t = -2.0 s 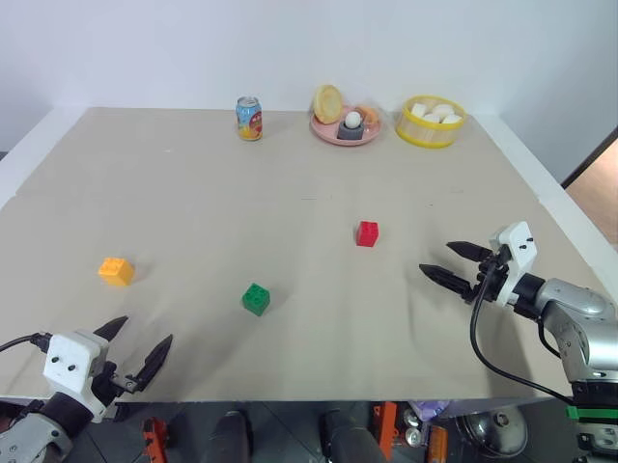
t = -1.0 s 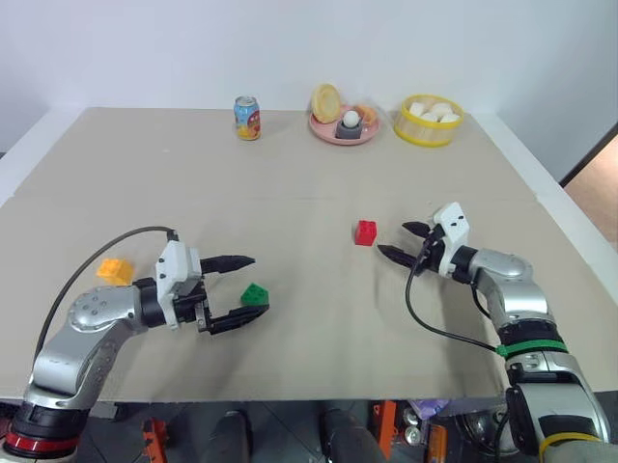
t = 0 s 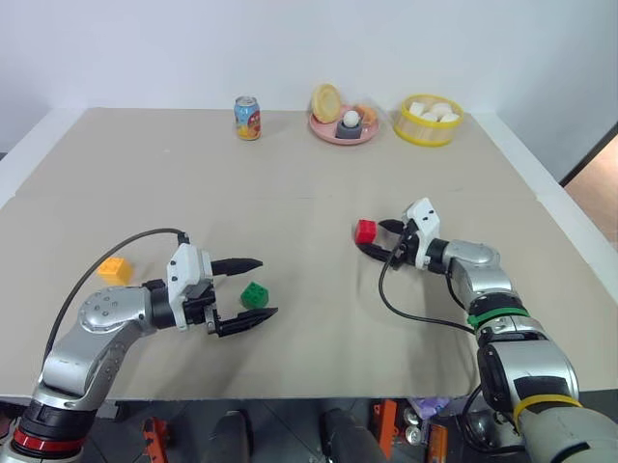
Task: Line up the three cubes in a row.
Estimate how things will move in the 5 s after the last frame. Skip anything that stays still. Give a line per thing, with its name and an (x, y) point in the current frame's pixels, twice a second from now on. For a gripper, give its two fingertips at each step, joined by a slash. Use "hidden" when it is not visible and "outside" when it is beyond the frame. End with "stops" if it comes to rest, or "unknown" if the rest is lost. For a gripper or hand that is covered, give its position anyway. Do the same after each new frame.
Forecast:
red cube: (365, 232) (356, 223) (358, 223) (360, 255) (357, 306) (363, 293) stops
left gripper: (264, 263)/(278, 309) (261, 265)/(277, 311) (257, 260)/(273, 304) (253, 265)/(267, 309) (269, 278)/(274, 329) (273, 282)/(277, 333) (270, 279)/(276, 328) (267, 276)/(274, 324) (253, 274)/(264, 319) (242, 283)/(260, 321) (231, 292)/(257, 323)
right gripper: (378, 223)/(355, 244) (363, 229)/(352, 239) (366, 229)/(356, 238) (370, 256)/(361, 272) (367, 301)/(362, 323) (373, 288)/(368, 309) (383, 287)/(381, 314) (393, 285)/(395, 319) (406, 270)/(408, 308) (387, 240)/(383, 278) (368, 209)/(359, 249)

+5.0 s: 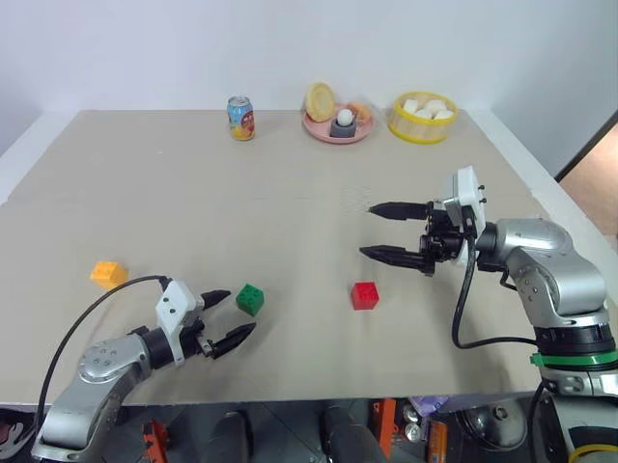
green cube: (250, 300) (255, 298) (255, 296) (262, 290) (277, 284) (298, 289) (320, 303) (316, 300) (315, 301) (317, 301) (320, 300)
yellow cube: (109, 276) (116, 271) stops
left gripper: (231, 292)/(257, 323) (240, 287)/(267, 315) (241, 283)/(268, 310) (251, 282)/(269, 302) (268, 278)/(281, 297) (290, 282)/(299, 303) (313, 293)/(319, 315) (309, 292)/(315, 312) (308, 294)/(313, 315) (308, 292)/(312, 319) (307, 290)/(309, 326)
right gripper: (368, 209)/(359, 249) (368, 212)/(359, 251) (367, 211)/(358, 251) (371, 208)/(362, 248) (376, 210)/(367, 249) (393, 231)/(386, 271) (406, 264)/(403, 310) (401, 256)/(395, 301) (400, 251)/(394, 294) (400, 246)/(394, 290) (400, 242)/(393, 284)

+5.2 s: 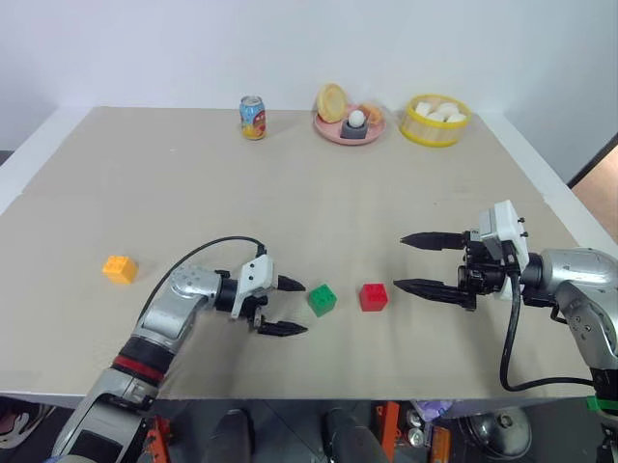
left gripper: (306, 288)/(308, 329) (313, 288)/(319, 327) (320, 282)/(331, 316) (320, 282)/(331, 317) (320, 282)/(330, 317) (320, 283)/(329, 311) (319, 284)/(326, 304) (319, 284)/(325, 304) (315, 288)/(322, 307) (308, 292)/(314, 312) (309, 290)/(315, 312)
right gripper: (400, 240)/(393, 282) (401, 239)/(394, 281) (401, 237)/(394, 279) (401, 234)/(393, 276) (402, 231)/(393, 273) (398, 232)/(391, 274) (397, 231)/(390, 273) stops

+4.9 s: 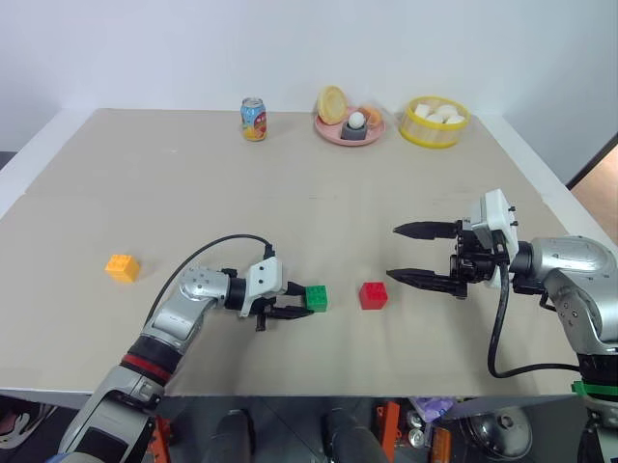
yellow cube: (122, 268) (122, 268) (122, 268) (105, 278) (110, 275) (112, 274) (112, 273) (113, 273) (114, 272) (136, 263) (176, 257)
left gripper: (309, 291)/(315, 312) (310, 285)/(314, 313) (309, 279)/(314, 313) (269, 299)/(270, 333) (231, 253)/(254, 274) (145, 295)/(184, 290) (116, 289)/(162, 285) (102, 283)/(149, 279) (97, 272)/(138, 270) (123, 267)/(155, 264) (166, 261)/(189, 262)
right gripper: (393, 231)/(386, 272) (392, 231)/(385, 273) (392, 230)/(385, 272) (399, 229)/(391, 269) (400, 228)/(391, 267) (367, 234)/(363, 283) (345, 237)/(343, 284) (344, 232)/(339, 278) (345, 229)/(337, 273) (347, 225)/(339, 269) (357, 223)/(349, 266)

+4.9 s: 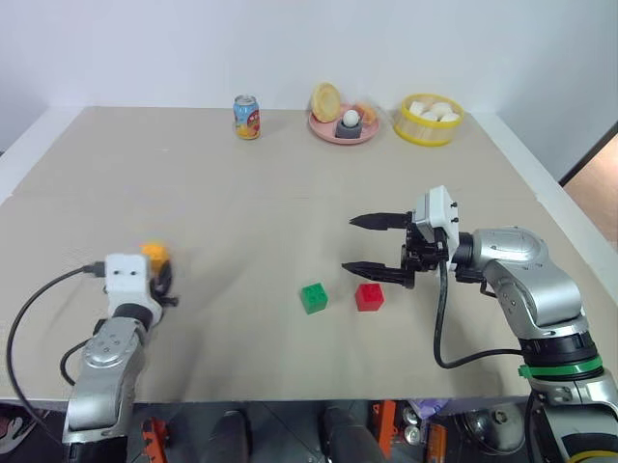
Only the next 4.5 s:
yellow cube: (154, 257) (262, 258) (270, 302) (276, 308) (266, 303) (260, 304) (259, 303) (261, 300) (260, 302) (257, 303)
left gripper: (145, 262)/(168, 259) (253, 258)/(270, 272) (264, 295)/(274, 316) (269, 300)/(279, 322) (259, 296)/(268, 316) (254, 298)/(264, 318) (253, 296)/(262, 318) (256, 293)/(264, 314) (264, 280)/(264, 320) (211, 280)/(219, 319)
right gripper: (350, 222)/(341, 265) (387, 228)/(380, 270) (409, 245)/(402, 287) (403, 238)/(395, 282) (399, 236)/(392, 280) (396, 235)/(388, 277) (395, 232)/(388, 276) (396, 236)/(388, 278) (396, 229)/(388, 271) (402, 224)/(392, 263)

